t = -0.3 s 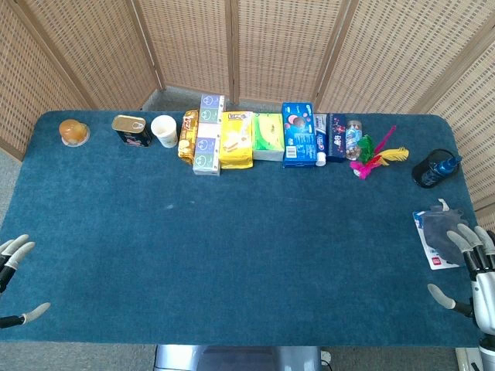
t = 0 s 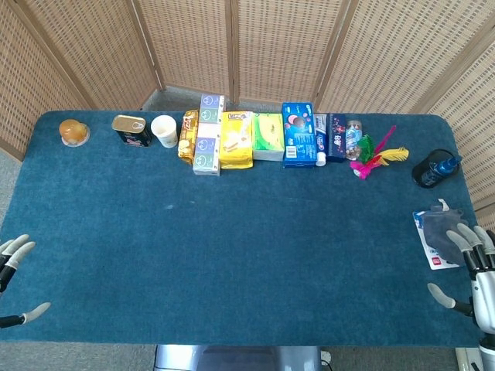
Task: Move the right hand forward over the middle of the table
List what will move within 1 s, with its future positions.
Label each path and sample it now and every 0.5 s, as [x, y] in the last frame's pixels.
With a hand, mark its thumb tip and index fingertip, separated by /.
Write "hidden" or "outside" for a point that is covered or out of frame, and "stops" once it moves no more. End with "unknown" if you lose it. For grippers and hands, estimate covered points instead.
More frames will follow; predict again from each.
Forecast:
left robot hand: [49, 305]/[34, 244] [47, 301]/[32, 241] [41, 297]/[23, 236]
right robot hand: [429, 285]/[449, 233] [353, 288]/[362, 267] [233, 313]/[257, 290]

